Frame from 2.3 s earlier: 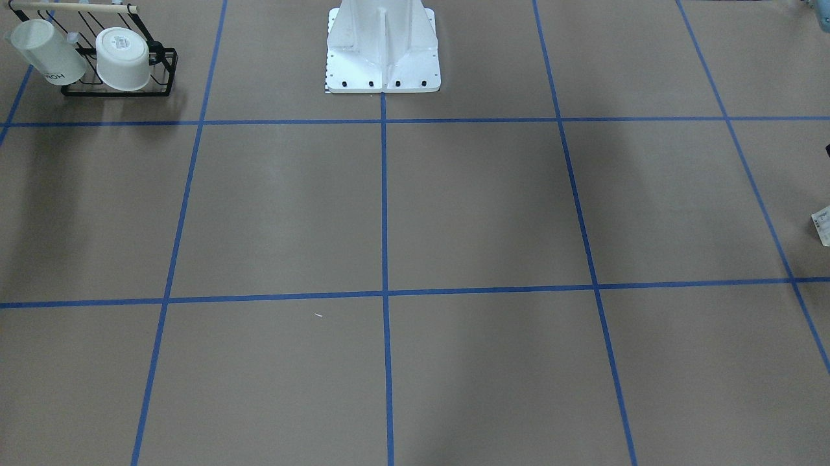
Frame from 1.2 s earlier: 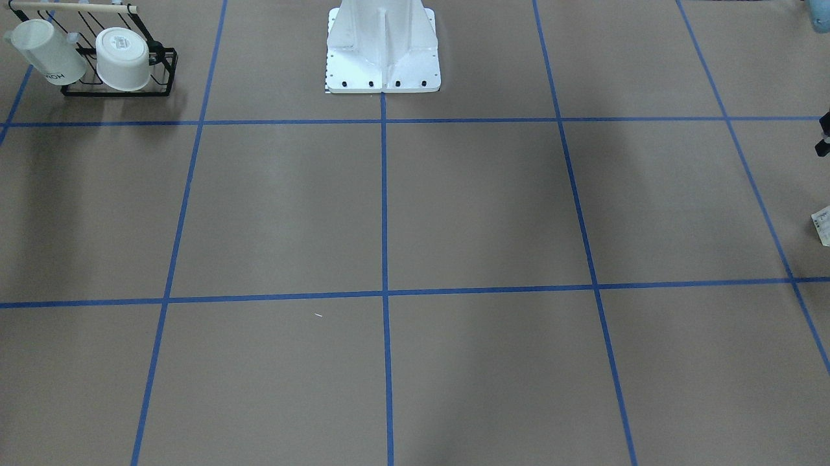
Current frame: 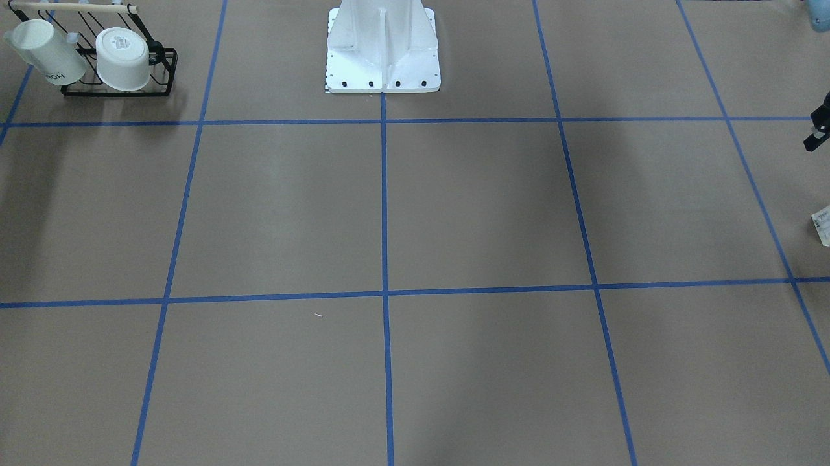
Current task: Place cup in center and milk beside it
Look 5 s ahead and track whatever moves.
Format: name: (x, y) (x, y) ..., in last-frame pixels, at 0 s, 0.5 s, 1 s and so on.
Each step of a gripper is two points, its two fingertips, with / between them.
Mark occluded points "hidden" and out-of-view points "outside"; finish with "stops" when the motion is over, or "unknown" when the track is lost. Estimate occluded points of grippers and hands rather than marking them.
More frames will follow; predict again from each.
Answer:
white mug with dark lettering: hidden hidden hidden hidden hidden hidden hidden (228, 229) (330, 209) (404, 201) (392, 209)
robot's right gripper: outside outside outside outside outside outside outside (119, 230)/(116, 230) (341, 195)/(339, 196) (380, 202)/(378, 203) (366, 208)/(364, 209)

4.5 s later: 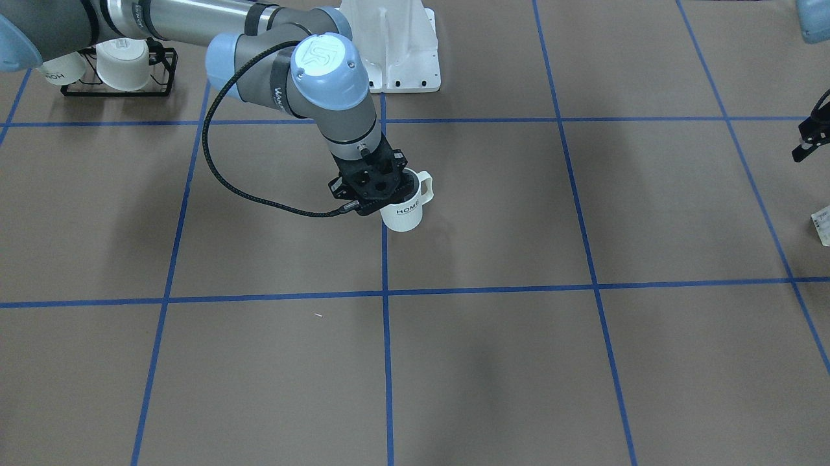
white mug with dark lettering: (405, 201) (393, 209) (381, 216) stops
robot's left gripper: outside/(796, 160) outside/(804, 162) outside outside outside outside outside outside outside outside outside
robot's right gripper: (380, 202)/(378, 203) (368, 208)/(366, 209) (361, 207)/(356, 210) (362, 195)/(324, 217) (353, 190)/(307, 216) (353, 191)/(306, 216) (353, 190)/(307, 216) (351, 191)/(305, 216) (346, 191)/(300, 217) (251, 193)/(198, 217) (91, 164)/(27, 188)

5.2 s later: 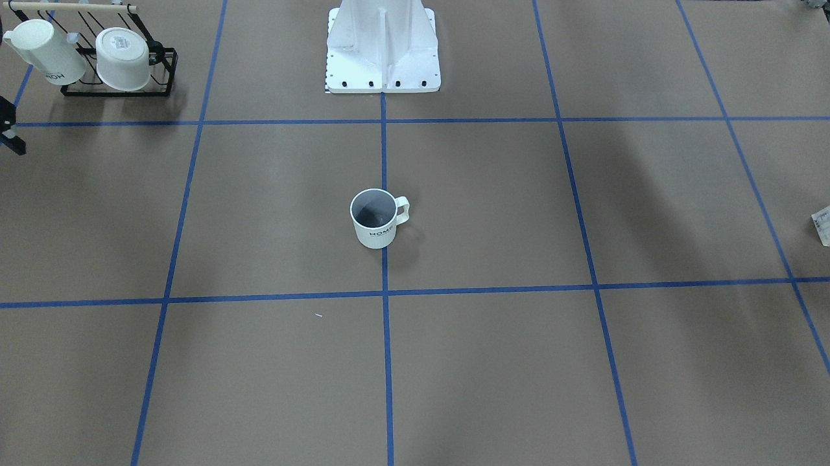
blue and white milk carton: (824, 225) (811, 223) (752, 216) (581, 203) (474, 223) (437, 234) (433, 242) stops
robot's left gripper: outside outside outside/(817, 194) (606, 176)/(580, 176) (467, 194)/(441, 194) (453, 221)/(428, 221) (471, 218)/(422, 218) (650, 154)/(587, 146) outside/(774, 84) outside outside
robot's right gripper: (25, 153)/outside outside outside outside outside outside outside outside outside outside outside

